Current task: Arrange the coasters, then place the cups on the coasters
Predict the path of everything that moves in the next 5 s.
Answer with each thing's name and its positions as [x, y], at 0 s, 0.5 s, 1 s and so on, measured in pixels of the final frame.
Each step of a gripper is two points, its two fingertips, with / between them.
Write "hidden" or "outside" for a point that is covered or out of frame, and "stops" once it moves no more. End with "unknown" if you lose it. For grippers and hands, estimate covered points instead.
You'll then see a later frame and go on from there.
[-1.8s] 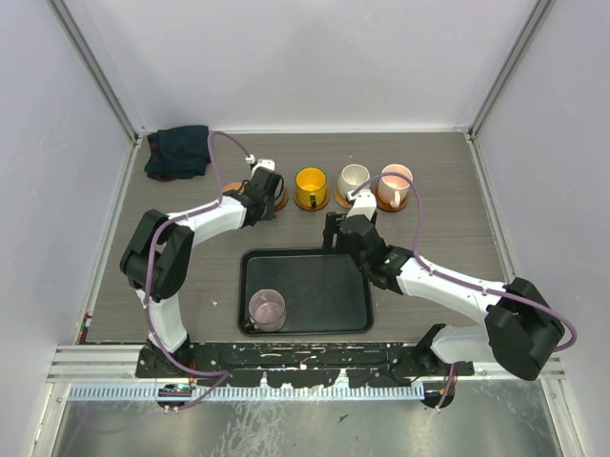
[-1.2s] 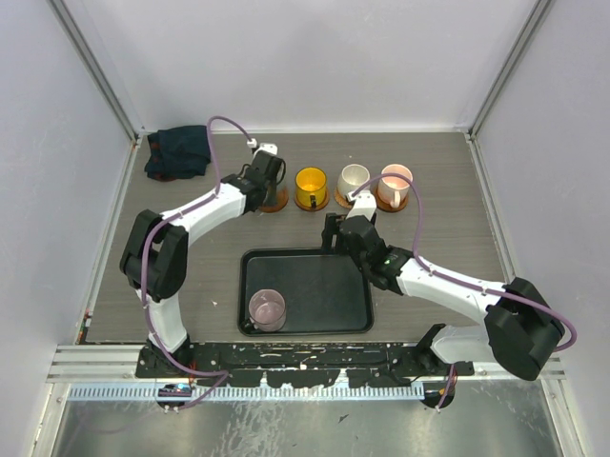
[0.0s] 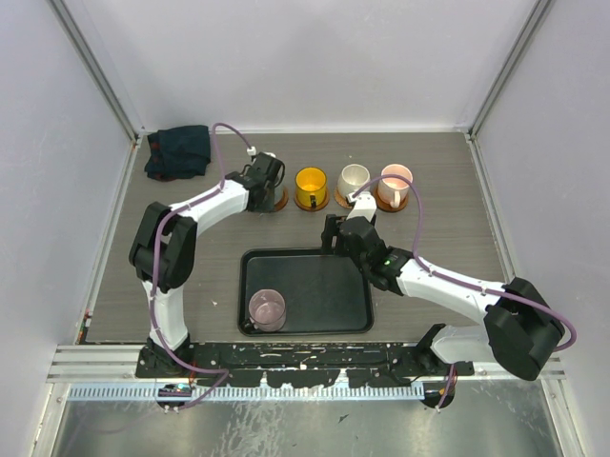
purple mug: [267, 310] [267, 310] [267, 310] [267, 310] [267, 310] [267, 310] [267, 310] [267, 310] [268, 308] [270, 302] [271, 297]
robot's left gripper: [260, 208]/[265, 208] [262, 207]/[267, 207] [258, 204]/[272, 204] [254, 203]/[273, 203] [236, 202]/[267, 201] [236, 257]/[265, 263] [241, 289]/[268, 301] [234, 311]/[262, 326] [244, 313]/[262, 324] [249, 314]/[264, 323] [252, 308]/[265, 316]
robot's right gripper: [322, 235]/[348, 234] [321, 236]/[347, 235] [320, 236]/[346, 235] [320, 238]/[345, 237] [324, 235]/[351, 235] [353, 209]/[384, 215] [355, 211]/[386, 217] [354, 217]/[385, 223] [352, 219]/[382, 225] [350, 222]/[379, 228] [347, 224]/[376, 230]

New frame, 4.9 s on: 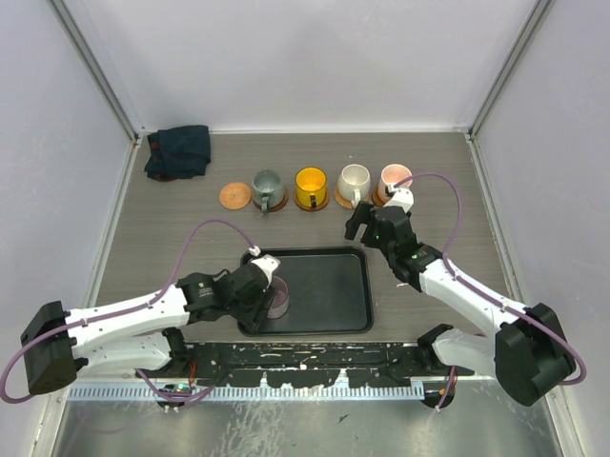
purple mug: [271, 298] [272, 293] [273, 288] [273, 284] [270, 276] [266, 265] [252, 244] [239, 223] [227, 202] [230, 188] [233, 183]
robot's left gripper: [251, 309]/[265, 317] [252, 308]/[264, 315] [253, 302]/[266, 309] [255, 297]/[267, 303] [258, 297]/[263, 299] [254, 284]/[259, 286] [241, 260]/[246, 261] [207, 227]/[212, 227] [217, 216]/[222, 216] [225, 191]/[230, 191] [227, 193]/[231, 194]
robot's right gripper: [348, 223]/[377, 229] [346, 224]/[374, 230] [344, 225]/[373, 230] [342, 226]/[370, 231] [343, 228]/[370, 234] [345, 231]/[372, 236] [345, 232]/[373, 237] stops

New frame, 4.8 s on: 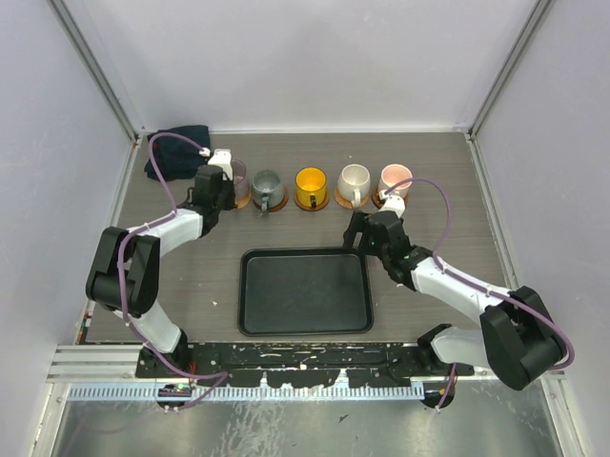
purple mug: [233, 183] [233, 184] [233, 185] [234, 185] [230, 187] [227, 187] [220, 173] [228, 176] [232, 182] stops
robot's left gripper: [227, 193]/[232, 193] [227, 194]/[231, 194] [226, 198]/[231, 198] [227, 197]/[231, 198] [224, 199]/[228, 199] [222, 201]/[227, 201] [215, 188]/[220, 188] [224, 190]/[229, 190] [226, 195]/[231, 195] [226, 197]/[231, 197] [216, 197]/[237, 196]

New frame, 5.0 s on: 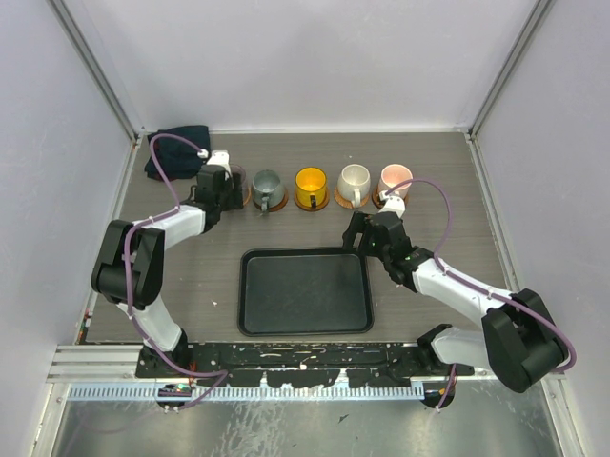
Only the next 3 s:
robot's left gripper: [216, 197]/[237, 196] [203, 190]/[231, 187] [172, 209]/[206, 198] [169, 229]/[203, 216] [154, 248]/[189, 232] [149, 266]/[182, 246] unknown
robot's right gripper: [344, 235]/[371, 239] [347, 234]/[374, 238] [405, 201]/[432, 217] [429, 206]/[455, 228] [433, 211]/[460, 233] [433, 211]/[460, 233] unknown

